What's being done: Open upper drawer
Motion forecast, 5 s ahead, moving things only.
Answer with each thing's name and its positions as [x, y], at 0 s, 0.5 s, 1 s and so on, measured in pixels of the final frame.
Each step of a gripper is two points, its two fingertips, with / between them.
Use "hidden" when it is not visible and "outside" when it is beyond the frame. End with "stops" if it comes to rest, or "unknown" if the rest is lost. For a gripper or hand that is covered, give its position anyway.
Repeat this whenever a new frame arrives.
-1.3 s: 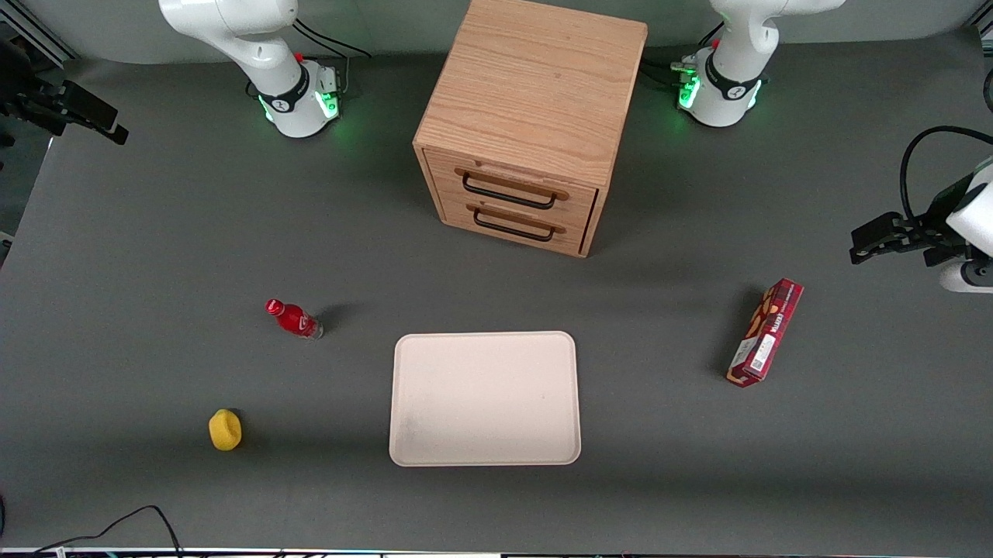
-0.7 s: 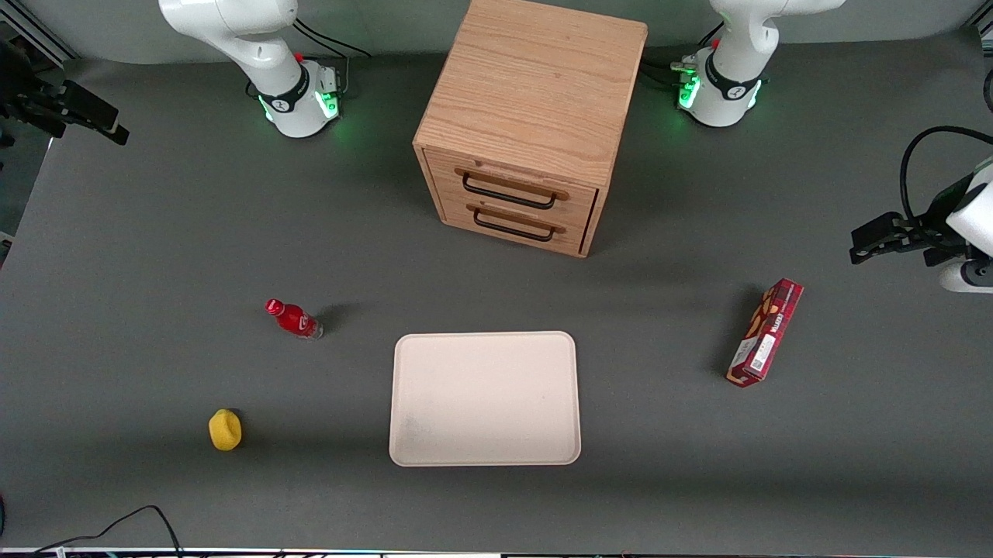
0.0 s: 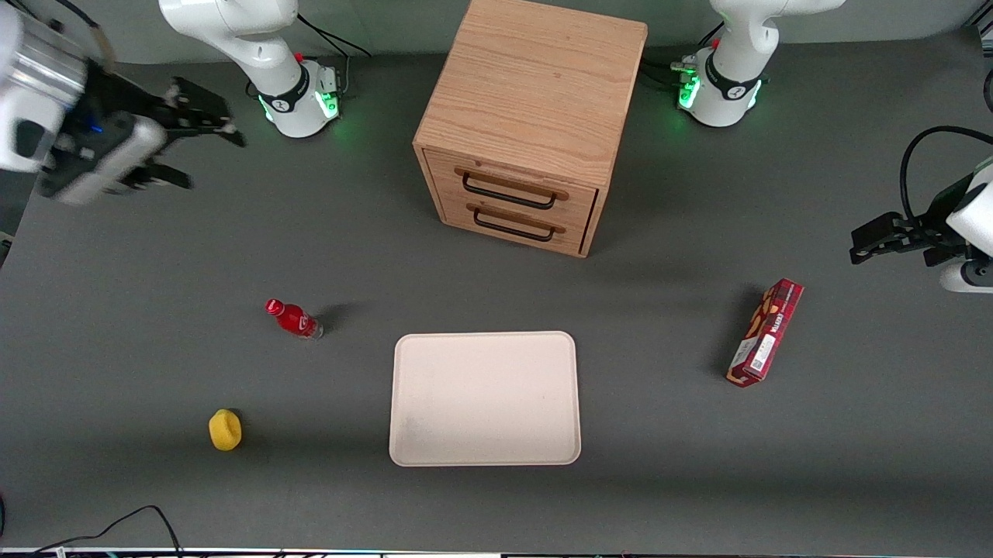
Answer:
wooden upper drawer with black handle: [526, 122] [526, 122] [526, 122] [526, 122] [526, 122] [526, 122] [523, 133] [512, 167] [505, 189] [499, 211] [493, 231]
gripper: [191, 181]/[240, 143] [351, 225]/[381, 176] [451, 252]/[475, 206] [490, 240]/[510, 194] [499, 237]/[518, 194] [502, 239]/[521, 195] [501, 249]/[520, 206] [487, 286]/[510, 244] [477, 308]/[502, 267] [463, 333]/[489, 293] [451, 353]/[479, 314]

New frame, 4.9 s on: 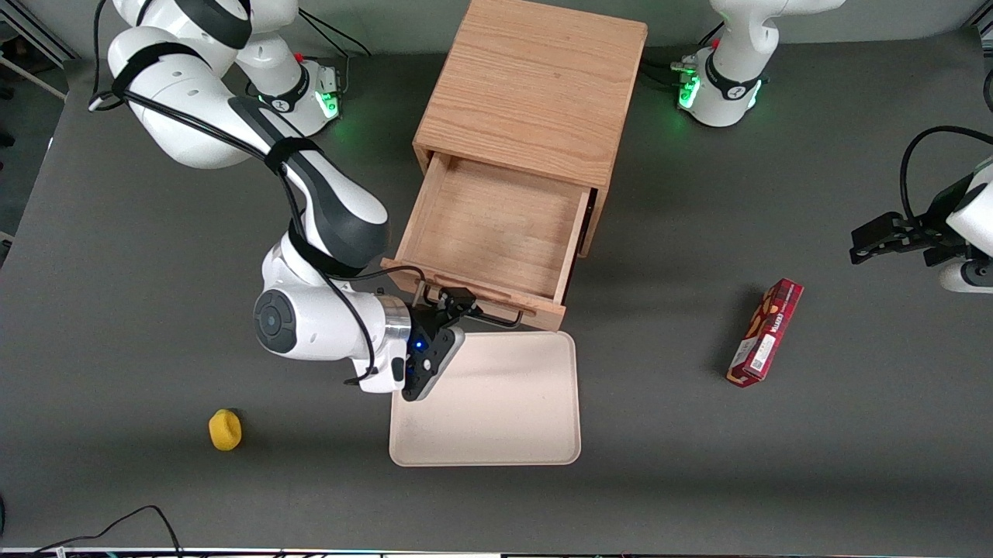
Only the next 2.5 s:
wooden upper drawer with black handle: [493, 228] [487, 246] stops
gripper: [453, 350]/[480, 311] [441, 371]/[469, 332] [431, 382]/[459, 342] [375, 357]/[415, 309] [250, 226]/[317, 205] [106, 151]/[172, 154]

